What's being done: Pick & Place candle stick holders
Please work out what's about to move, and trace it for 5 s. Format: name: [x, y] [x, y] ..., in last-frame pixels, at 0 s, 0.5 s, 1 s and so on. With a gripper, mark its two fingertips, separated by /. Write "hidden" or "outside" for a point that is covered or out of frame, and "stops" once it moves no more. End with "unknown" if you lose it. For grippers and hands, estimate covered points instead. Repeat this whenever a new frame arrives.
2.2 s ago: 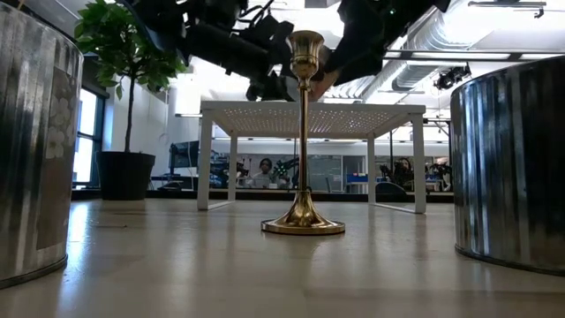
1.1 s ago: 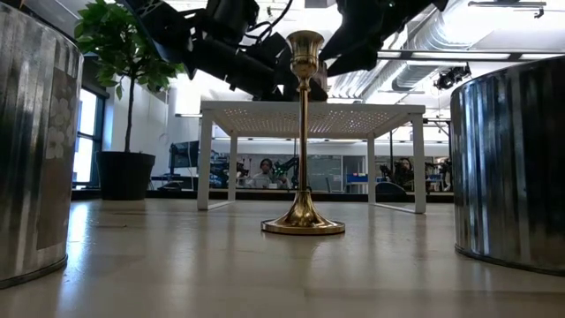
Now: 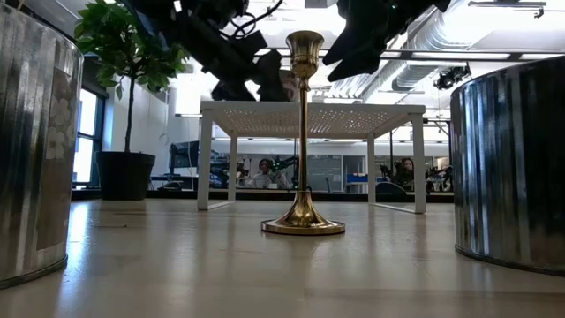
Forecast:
robot's left gripper: [267, 101]/[291, 94] [244, 106]/[269, 104] [236, 92]/[260, 92] [212, 26]/[228, 3] outside outside outside outside outside [85, 13]/outside [18, 27]/outside
robot's right gripper: [323, 62]/[328, 78] [323, 59]/[326, 76] [323, 51]/[324, 69] [326, 34]/[323, 55] [338, 5]/[329, 33] outside/[329, 10] [328, 7]/[329, 33] [322, 5]/[325, 33] [323, 6]/[325, 34] [321, 14]/[324, 39] [322, 18]/[326, 41]

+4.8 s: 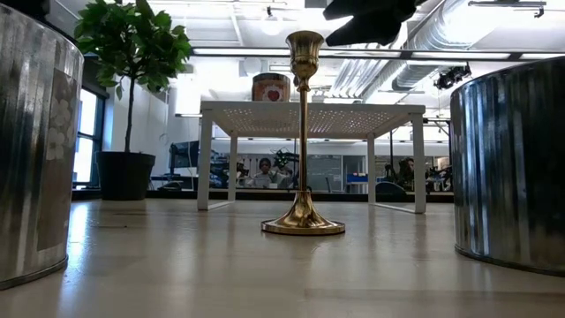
robot's left gripper: [48, 18]/outside outside outside outside outside outside outside outside outside outside outside

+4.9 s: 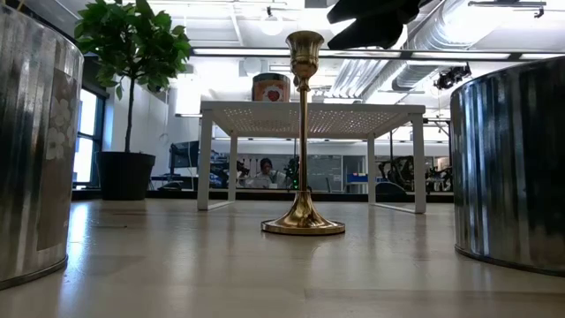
robot's left gripper: outside outside outside outside outside outside outside [38, 27]/[38, 26] [65, 26]/[66, 21] [57, 29]/[55, 7] [27, 29]/outside
robot's right gripper: [326, 20]/[328, 45] [326, 20]/[328, 45] [327, 18]/[327, 45] [327, 16]/[327, 45] [328, 16]/[327, 44] [328, 17]/[328, 45] [328, 17]/[328, 45] [328, 18]/[328, 46] [328, 18]/[328, 46] [331, 21]/[331, 49] [337, 31]/[335, 56]

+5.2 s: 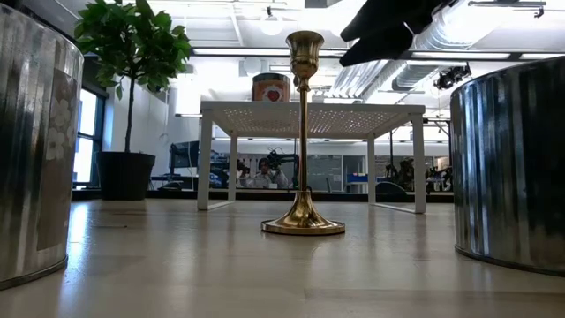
robot's left gripper: [5, 10]/outside outside outside outside outside outside outside outside outside outside outside
robot's right gripper: [340, 38]/[339, 62] [334, 34]/[335, 56] [331, 28]/[331, 49] [329, 24]/[329, 46] [328, 22]/[328, 45] [323, 12]/[325, 39] stops

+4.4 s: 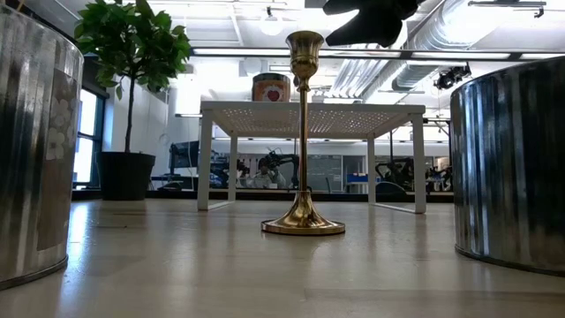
robot's right gripper: [323, 12]/[326, 40] [323, 12]/[326, 40] [323, 12]/[326, 40] [323, 12]/[326, 40] [323, 12]/[326, 40] [323, 11]/[326, 41] [323, 11]/[326, 41] [324, 6]/[325, 38] outside/[316, 11] outside outside

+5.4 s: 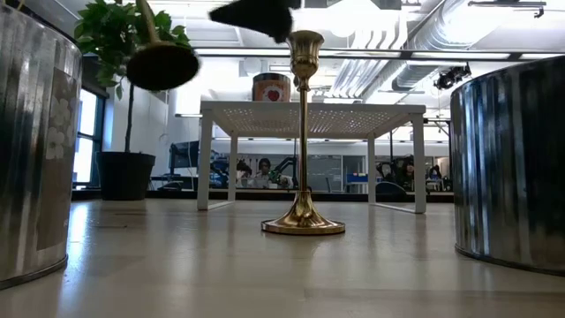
brass candlestick holder: [151, 25] [182, 34] [177, 34] [185, 42] [195, 53] [208, 53] hidden hidden hidden [432, 6] [390, 40]
robot's right gripper: outside/[210, 11] outside/[149, 21] [145, 8]/[147, 11] [155, 23]/[157, 25] [164, 34]/[164, 34] [175, 34]/[175, 34] outside outside outside outside [377, 29]/[377, 29]

